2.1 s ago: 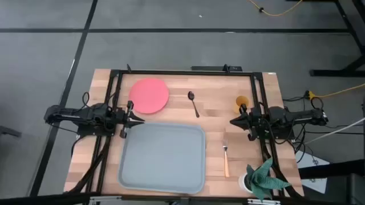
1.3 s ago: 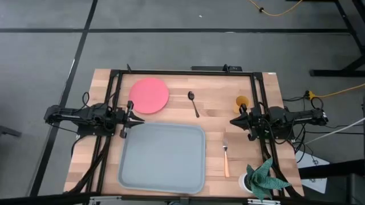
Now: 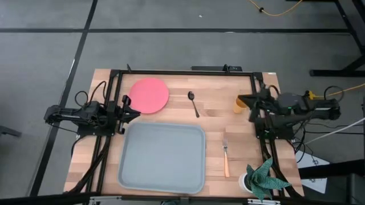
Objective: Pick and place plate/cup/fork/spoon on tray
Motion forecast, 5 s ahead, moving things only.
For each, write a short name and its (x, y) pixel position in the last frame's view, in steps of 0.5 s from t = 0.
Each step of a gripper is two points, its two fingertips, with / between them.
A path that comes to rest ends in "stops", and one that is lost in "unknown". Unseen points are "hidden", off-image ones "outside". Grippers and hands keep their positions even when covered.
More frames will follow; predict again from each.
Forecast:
robot's right gripper: (238, 97)/(238, 96) (235, 106)/(236, 105) (238, 118)/(239, 115) (235, 120)/(236, 113) (225, 108)/(229, 101) (238, 106)/(243, 100) (238, 104)/(244, 99) (235, 102)/(242, 99) (236, 106)/(242, 103) (229, 103)/(236, 101) (212, 98)/(217, 95)

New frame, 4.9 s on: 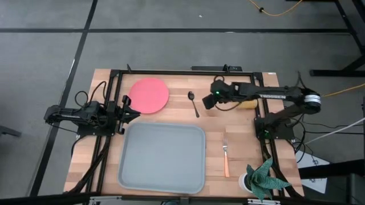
orange cup: (247, 102) (248, 101) (249, 100) (236, 103) (224, 106) (209, 118) (195, 138) (197, 141) stops
robot's right gripper: (208, 99)/(213, 96) (233, 102)/(239, 98) (240, 97)/(245, 94) (245, 99)/(250, 96) (234, 97)/(234, 97) (205, 113)/(205, 113) (199, 135)/(199, 135) (198, 138)/(199, 137) stops

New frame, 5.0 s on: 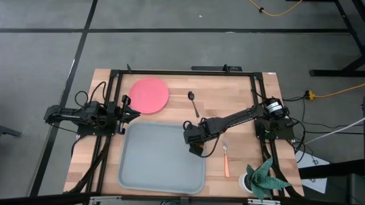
robot's left gripper: (140, 113)/(140, 114) (140, 113)/(140, 114) (140, 113)/(140, 114) (140, 113)/(140, 114) (140, 113)/(140, 114) (140, 113)/(140, 114) (141, 114)/(140, 115) (136, 97)/(136, 98) (142, 103)/(142, 104) (141, 110)/(141, 112) (147, 108)/(148, 112)
robot's right gripper: (196, 139)/(197, 138) (193, 140)/(194, 137) (194, 140)/(195, 136) (195, 137)/(196, 133) (190, 135)/(191, 131) (210, 110)/(213, 105) (231, 101)/(235, 99) (229, 89)/(233, 87) (225, 91)/(229, 89) stops

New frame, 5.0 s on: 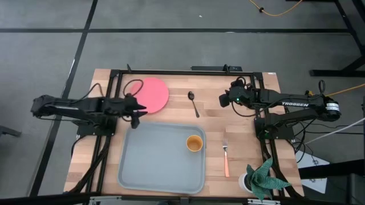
pink plate: (149, 95) (149, 95) (149, 95) (150, 96) (150, 96) (150, 96) (149, 96) (147, 95) (144, 94) (144, 98) (158, 122)
robot's left gripper: (147, 108)/(148, 112) (154, 103)/(156, 107) (161, 98)/(164, 101) (169, 95)/(172, 98) (166, 99)/(168, 102) (167, 102)/(170, 105) (165, 103)/(168, 106) (161, 105)/(164, 108) (152, 107)/(154, 110) (149, 106)/(149, 106) (161, 131)/(161, 131)

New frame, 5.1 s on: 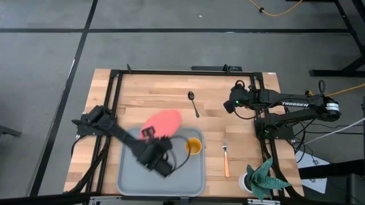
pink plate: (160, 127) (149, 145) (153, 159) (152, 158) (150, 156) (150, 157) (150, 157) (150, 157) (149, 159) (148, 162) (147, 162)
robot's left gripper: (159, 140)/(159, 140) (148, 163)/(148, 163) (159, 181)/(159, 182) (155, 179)/(156, 181) (154, 177)/(155, 180) (148, 165)/(149, 168) (145, 155)/(147, 158) (148, 162)/(149, 165) (146, 173)/(147, 176) (147, 175)/(149, 178) (145, 154)/(147, 157)

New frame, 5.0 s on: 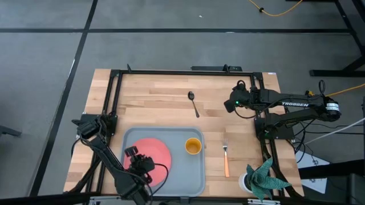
robot's left gripper: (145, 154)/(147, 157) (144, 127)/(146, 129) (152, 118)/(154, 120) (145, 114)/(146, 116) (147, 119)/(147, 122) (145, 123)/(144, 126) stops
robot's right gripper: (232, 97)/(236, 95) (232, 97)/(236, 95) (231, 97)/(235, 95) (231, 98)/(235, 96) (231, 98)/(235, 96) (231, 98)/(235, 96) (207, 95)/(209, 93) (190, 104)/(193, 102) (192, 106)/(195, 104) stops

